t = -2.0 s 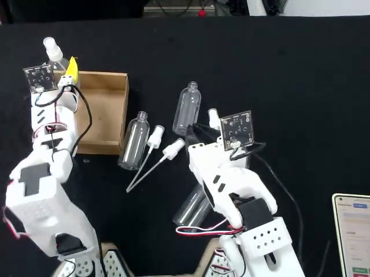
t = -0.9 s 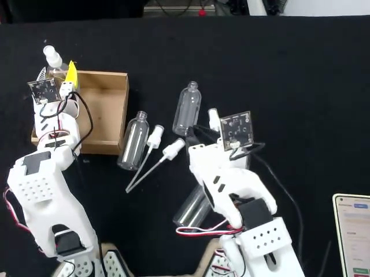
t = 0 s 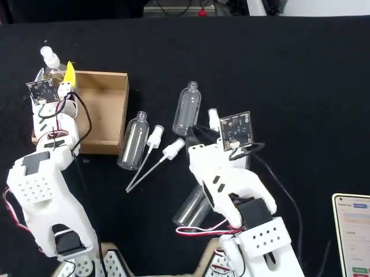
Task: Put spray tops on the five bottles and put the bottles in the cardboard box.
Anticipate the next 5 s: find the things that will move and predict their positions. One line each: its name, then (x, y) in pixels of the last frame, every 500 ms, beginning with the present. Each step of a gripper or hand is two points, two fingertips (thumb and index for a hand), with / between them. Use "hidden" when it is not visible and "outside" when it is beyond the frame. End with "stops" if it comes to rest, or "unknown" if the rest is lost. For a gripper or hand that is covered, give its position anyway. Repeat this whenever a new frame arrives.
clear plastic bottle: (134, 142) (134, 142) (134, 142) (134, 142) (134, 142) (134, 142) (134, 142) (134, 142) (134, 142) (134, 146) (134, 150)
left gripper: (43, 68)/(69, 62) (48, 73)/(78, 65) (46, 72)/(75, 64) (43, 72)/(77, 63) (41, 82)/(79, 71) (46, 103)/(86, 93) (67, 129)/(110, 126) (101, 151)/(141, 153) (128, 134)/(166, 140) stops
right gripper: (188, 126)/(194, 125) (188, 126)/(194, 125) (188, 126)/(194, 125) (188, 126)/(194, 125) (188, 127)/(194, 125) (188, 128)/(194, 127) (187, 129)/(193, 127) (189, 128)/(194, 127) (207, 125)/(214, 122) (209, 124)/(216, 122) (212, 124)/(219, 121)

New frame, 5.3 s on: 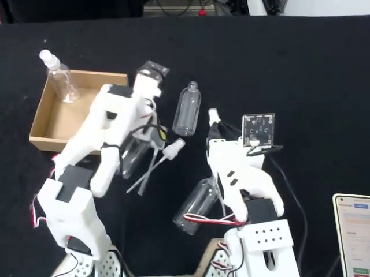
clear plastic bottle: (135, 152) (133, 163) (132, 171) (132, 174) (132, 177) (131, 182) (123, 190) (117, 197) (112, 203) (108, 207) (106, 205)
left gripper: (129, 133)/(165, 140) (129, 143)/(163, 153) (126, 154)/(158, 167) (125, 159)/(151, 171) (128, 163)/(152, 174) (128, 169)/(151, 181) (119, 178)/(142, 190) (114, 184)/(135, 197) (109, 189)/(130, 204) (106, 192)/(126, 207) (104, 189)/(125, 202)

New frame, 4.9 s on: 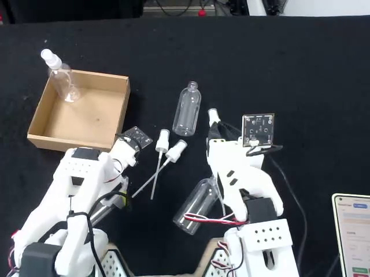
clear plastic bottle: (106, 207) (106, 200) (107, 194) (107, 189) (108, 188) (108, 187) (108, 187) (108, 187) (108, 187) (116, 185) (148, 157)
white spray top with tube: (164, 164) (164, 164) (164, 164) (164, 164) (164, 164) (164, 164) (164, 164) (165, 164) (170, 167) (182, 130) (213, 93)
white spray top with tube: (160, 158) (160, 158) (160, 158) (160, 158) (160, 158) (160, 158) (160, 158) (158, 157) (146, 151) (143, 150) hidden
left gripper: (104, 190)/(125, 205) (102, 183)/(127, 192) (100, 175)/(128, 179) (99, 170)/(130, 171) (99, 168)/(130, 169) (99, 167)/(130, 168) (99, 167)/(130, 168) (99, 167)/(130, 168) (99, 167)/(130, 168) (108, 166)/(138, 170) (143, 141)/(172, 151)
right gripper: (213, 123)/(220, 121) (195, 132)/(205, 129) (178, 140)/(191, 137) (167, 146)/(183, 144) (167, 147)/(186, 147) (167, 147)/(188, 149) (169, 147)/(190, 149) (168, 146)/(187, 149) (167, 143)/(179, 144) (178, 103)/(191, 102) (214, 67)/(232, 66)

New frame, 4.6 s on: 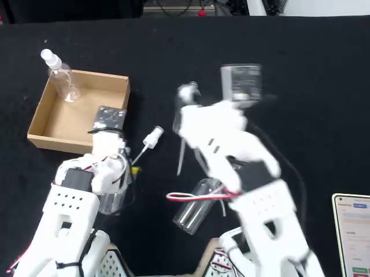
clear plastic bottle: (118, 185) (156, 149) (149, 143) (150, 142) stops
white spray top with tube: (185, 120) (220, 87) (220, 75) (198, 74) (177, 73) (167, 75) (164, 83) (158, 94) (153, 105) (153, 116) (153, 126)
left gripper: (110, 165)/(140, 170) (151, 134)/(180, 146) (139, 128)/(171, 137) (141, 125)/(172, 135) (143, 123)/(173, 133) (143, 123)/(173, 133) (143, 123)/(173, 133) (143, 123)/(173, 133) (143, 123)/(173, 134) stops
right gripper: (180, 93)/(194, 92) (223, 60)/(241, 60) (223, 51)/(244, 51) (200, 50)/(222, 48) (177, 48)/(199, 43) (164, 48)/(183, 45) (160, 59)/(179, 55) (151, 71)/(170, 65) (145, 83)/(162, 76) (145, 97)/(161, 91) (146, 112)/(162, 104)

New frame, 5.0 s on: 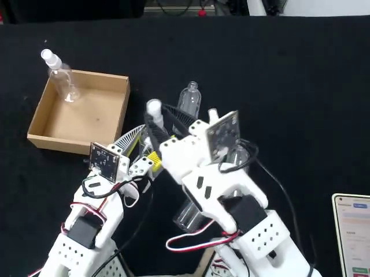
clear plastic bottle: (153, 143) (153, 143) (153, 144) (153, 143) (152, 142) (125, 126) (92, 107) (92, 90) (95, 88) (100, 88) (108, 85)
white spray top with tube: (153, 126) (153, 128) (154, 131) (153, 128) (152, 127) (122, 112) (84, 97) (86, 72) (89, 70) (97, 70) (106, 68)
left gripper: (145, 125)/(175, 136) (145, 125)/(175, 136) (146, 125)/(175, 136) (145, 125)/(175, 135) (144, 124)/(174, 135) (113, 112)/(145, 115) (71, 95)/(109, 91) (75, 76)/(110, 72) (80, 75)/(111, 71) (88, 75)/(115, 72) (97, 73)/(123, 71)
right gripper: (146, 112)/(162, 104) (146, 114)/(161, 106) (148, 119)/(165, 107) (158, 120)/(183, 104) (187, 115)/(216, 105) (196, 126)/(224, 118) (195, 135)/(220, 128) stops

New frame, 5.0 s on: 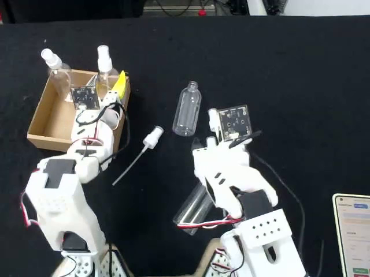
clear plastic bottle: (108, 85) (114, 79) (116, 76) (117, 77) (119, 79) stops
white spray top with tube: (106, 68) (111, 62) (113, 58) (114, 60) (116, 62) (116, 65) stops
cardboard box: (80, 113) (89, 111) (96, 110) stops
left gripper: (97, 73)/(123, 71) (103, 65)/(128, 63) (105, 61)/(129, 59) (106, 63)/(132, 62) (107, 66)/(135, 65) (105, 65)/(135, 64) (101, 68)/(132, 67) (98, 86)/(129, 85) (111, 116)/(144, 118) (133, 148)/(166, 158) (153, 156)/(184, 171)
right gripper: (195, 137)/(220, 129) (195, 137)/(220, 129) (195, 137)/(220, 129) (195, 137)/(220, 129) (195, 137)/(220, 129) (195, 137)/(220, 129) (195, 137)/(220, 129) (203, 135)/(228, 128) (225, 129)/(252, 126) (254, 123)/(283, 127) (257, 123)/(286, 128)
human hand: outside (110, 273)/(107, 264) (108, 271)/(105, 261) (103, 273)/(102, 266) (99, 276)/(99, 270) outside outside outside outside outside outside

